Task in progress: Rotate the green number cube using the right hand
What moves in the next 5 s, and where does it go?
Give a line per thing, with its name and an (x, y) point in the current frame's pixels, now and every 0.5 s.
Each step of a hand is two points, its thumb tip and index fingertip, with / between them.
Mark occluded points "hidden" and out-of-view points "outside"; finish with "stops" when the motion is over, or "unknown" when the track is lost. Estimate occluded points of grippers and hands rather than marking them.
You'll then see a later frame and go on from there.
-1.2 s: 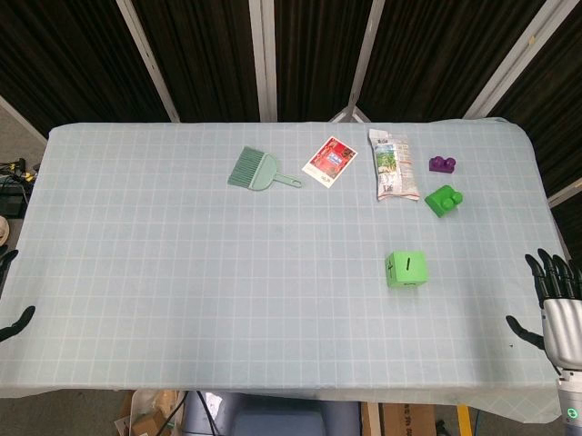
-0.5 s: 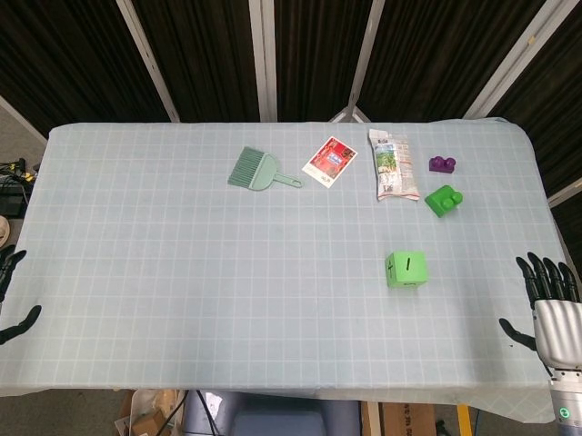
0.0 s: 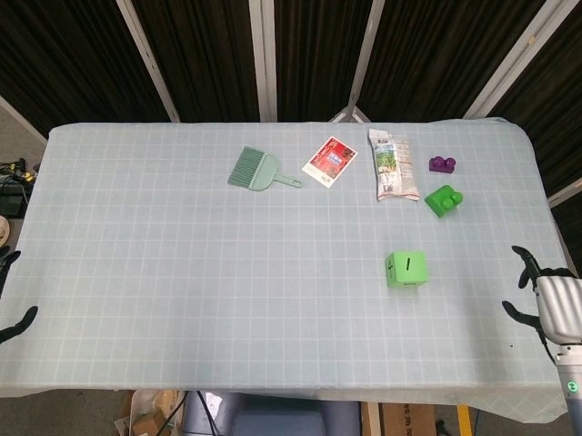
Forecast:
green number cube: (406, 269) (406, 269) (406, 269) (406, 269) (399, 269) (391, 268) (381, 266) (379, 267) (384, 271) (377, 272) (375, 269)
right robot hand: (504, 303)/(514, 248) (512, 269)/(497, 241) (504, 270)/(488, 237) (466, 276)/(454, 253) (433, 276)/(421, 255) (417, 273)/(406, 252) (402, 269)/(390, 248) (398, 269)/(388, 248) (409, 271)/(399, 252) (400, 269)/(389, 250) (396, 267)/(383, 248)

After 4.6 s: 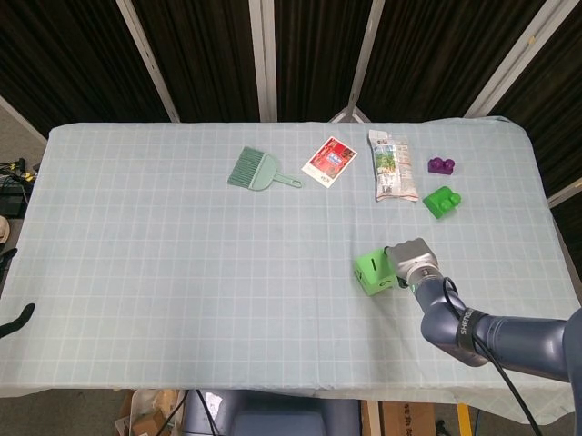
green number cube: (376, 272) (375, 269) (373, 269) (373, 270) (368, 281) (368, 297) (370, 306) stops
right robot hand: (397, 269)/(386, 250) (396, 267)/(383, 247) (391, 262)/(378, 242) (387, 265)/(375, 245) (376, 278)/(362, 259) (372, 297)/(356, 278) (369, 319)/(352, 301) (357, 328)/(339, 310) (374, 274)/(365, 233) (424, 249)/(428, 191) (476, 273)/(488, 216)

